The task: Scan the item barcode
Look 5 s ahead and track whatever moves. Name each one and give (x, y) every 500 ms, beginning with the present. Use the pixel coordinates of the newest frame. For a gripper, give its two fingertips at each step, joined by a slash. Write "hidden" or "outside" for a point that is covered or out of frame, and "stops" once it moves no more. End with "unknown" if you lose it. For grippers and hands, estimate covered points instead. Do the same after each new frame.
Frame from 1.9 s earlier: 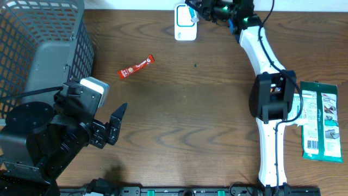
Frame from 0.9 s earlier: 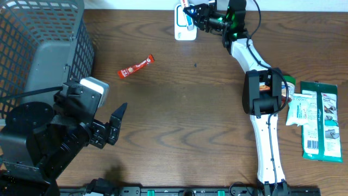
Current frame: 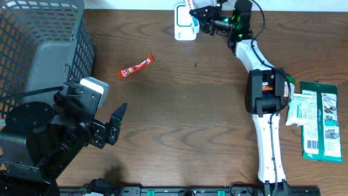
white and blue box: (193, 17) (190, 14) (190, 20) (210, 28) (257, 48) (283, 75) hidden hidden (271, 79) stops
robot's right gripper: (190, 13)/(190, 18) (189, 12)/(188, 13) (178, 18)/(179, 22) (203, 23)/(211, 25) (261, 63)/(271, 65) (281, 77)/(291, 80) (271, 75)/(295, 80) (204, 72)/(226, 61) (148, 77)/(155, 58) (146, 60)/(149, 39) (139, 66)/(140, 49)

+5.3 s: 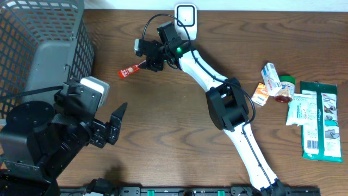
red coffee stick sachet: (136, 67) (134, 62) (127, 64) (133, 51) (141, 57) (157, 58) (178, 54) (198, 48) (201, 46) (191, 19) (187, 14)
robot's right gripper: (140, 65)/(142, 53) (143, 62)/(144, 59) (139, 65)/(139, 65) (146, 52)/(146, 52) (147, 56)/(147, 56) (175, 69)/(175, 69) (200, 47)/(200, 47) (214, 58)/(214, 58) (203, 56)/(203, 56) (200, 26)/(200, 26) (201, 23)/(201, 23)

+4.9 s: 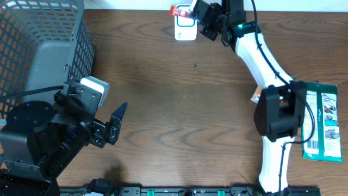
red coffee stick sachet: (186, 14) (190, 14) (192, 15) (195, 19) (221, 36) (262, 73) (297, 105) hidden (273, 133) hidden (280, 134)
robot's right gripper: (199, 19)/(199, 19) (203, 20)/(203, 20) (204, 17)/(204, 17) (203, 19)/(203, 19) (227, 35)/(227, 35) (275, 79)/(275, 79) (303, 115)/(303, 115) (282, 108)/(308, 125) (229, 112)/(257, 111) (216, 129)/(241, 121) (231, 125)/(259, 112)

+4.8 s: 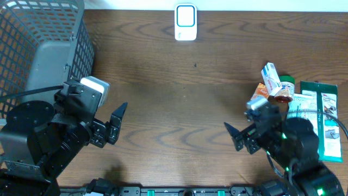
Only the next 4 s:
robot's left gripper: (93, 89)/(125, 105) (93, 89)/(125, 105) (93, 89)/(125, 105) (93, 89)/(125, 105) (68, 104)/(106, 115) (95, 110)/(122, 115) (100, 107)/(126, 112) stops
robot's right gripper: (225, 122)/(252, 105) (227, 128)/(253, 116) (227, 128)/(253, 116) (227, 128)/(253, 116) (227, 128)/(253, 116) (236, 116)/(266, 108) (238, 115)/(268, 108) stops

